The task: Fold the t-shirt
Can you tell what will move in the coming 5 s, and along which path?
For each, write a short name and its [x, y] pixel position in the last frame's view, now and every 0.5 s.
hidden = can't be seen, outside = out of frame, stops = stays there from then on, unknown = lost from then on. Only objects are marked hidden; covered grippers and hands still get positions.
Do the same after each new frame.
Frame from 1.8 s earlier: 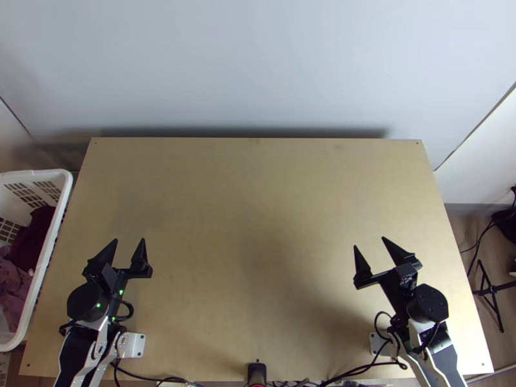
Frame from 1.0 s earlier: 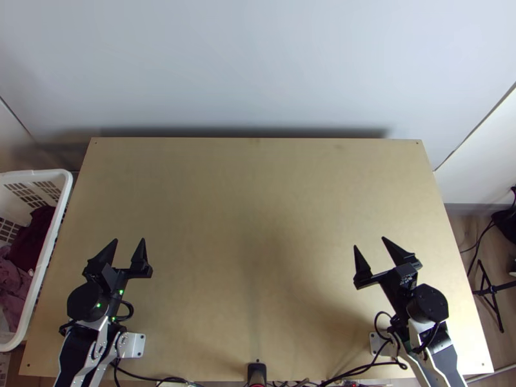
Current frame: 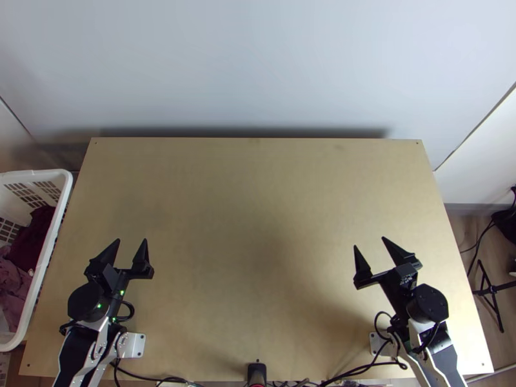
robot's left gripper: [133, 246] [134, 247] [135, 247] [132, 247] [127, 246] [123, 247] [122, 239] [119, 228] [101, 204] [67, 130] [90, 104]
robot's right gripper: [370, 247] [369, 247] [369, 247] [371, 247] [375, 245] [380, 244] [389, 237] [396, 222] [410, 189] [429, 124] [406, 96]

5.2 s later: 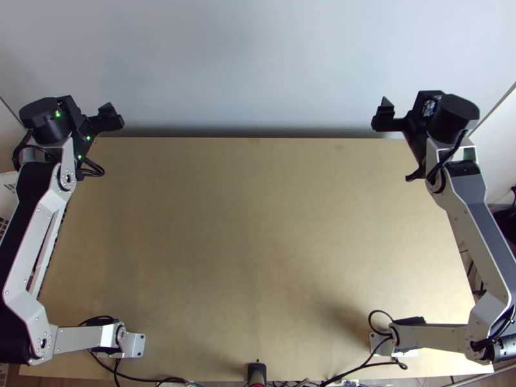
maroon t-shirt: [26, 240] [26, 240] [26, 240] [26, 240] [26, 240] [26, 240] [26, 240] [24, 239] [18, 233] [10, 223] [4, 214]
robot's left gripper: [93, 109] [49, 128] [9, 177] outside [6, 238] [24, 248] [31, 245] [15, 235] outside outside outside
robot's right gripper: [400, 101] [378, 128] [364, 150] [359, 155] [358, 158] [365, 158] [367, 156] [367, 158] [367, 158] [371, 160] [373, 162]

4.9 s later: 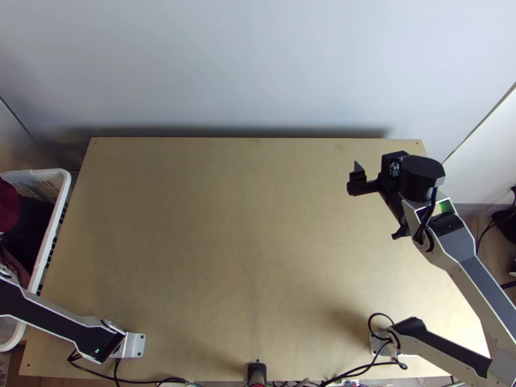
maroon t-shirt: [4, 216] [3, 211] [7, 219] [21, 237] [21, 237] [21, 237] [21, 237] [21, 237] [23, 236] [34, 223] [46, 210]
robot's left gripper: outside outside outside outside outside [7, 245] [11, 240] [15, 243] outside outside outside
robot's right gripper: [373, 162] [375, 162] [376, 162] [378, 163] [378, 165] [378, 165] [378, 163] [377, 159] [376, 159] [378, 159] [386, 164]

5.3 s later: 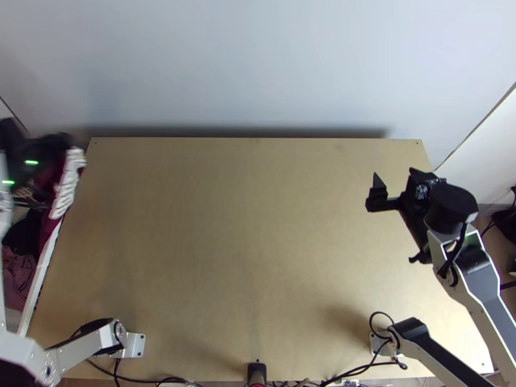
maroon t-shirt: [53, 202] [118, 210] [182, 220] [233, 226] [255, 230] [261, 232] stops
robot's left gripper: [64, 139] [200, 167] [288, 200] [350, 217] [373, 234] [376, 236] [352, 205] [277, 174] [203, 181] [157, 198] [133, 214]
robot's right gripper: [393, 175] [406, 201] [416, 222] [433, 229] [444, 235] [445, 246] [445, 233] [406, 220] [359, 214] [311, 220] [262, 239]

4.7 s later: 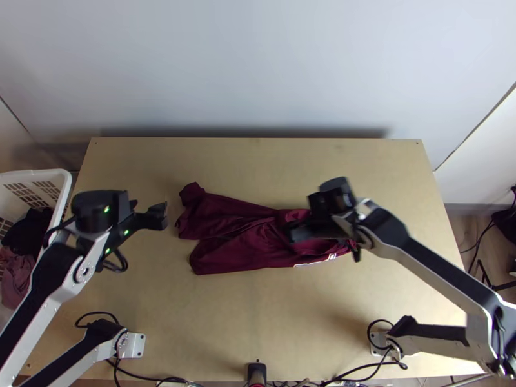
maroon t-shirt: [261, 232] [261, 232] [261, 232] [261, 232] [261, 232] [262, 232] [263, 230] [268, 221] [277, 197] [280, 177] [285, 167]
robot's left gripper: [146, 205] [127, 220] [125, 230] [120, 233] [115, 237] [113, 238] [112, 235] [130, 227] [147, 210] [171, 204] [193, 196]
robot's right gripper: [292, 228] [244, 245] [220, 252] [212, 250] [212, 253] [218, 256] [219, 247] [231, 214] [277, 128] [303, 90] [314, 92]

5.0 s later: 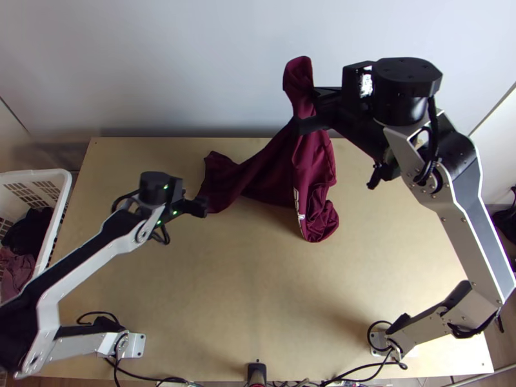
maroon t-shirt: [285, 167] [285, 167] [285, 168] [288, 167] [293, 163] [273, 150] [251, 102] [253, 111] [260, 136] [262, 177] [260, 228]
robot's left gripper: [193, 196] [209, 201] [227, 207] [239, 204] [215, 166] [165, 110] [99, 56] [51, 38] [31, 79] outside outside
robot's right gripper: [314, 92] [319, 94] [316, 96] [321, 95] [339, 90] [346, 83] [397, 23] outside [508, 33] outside outside

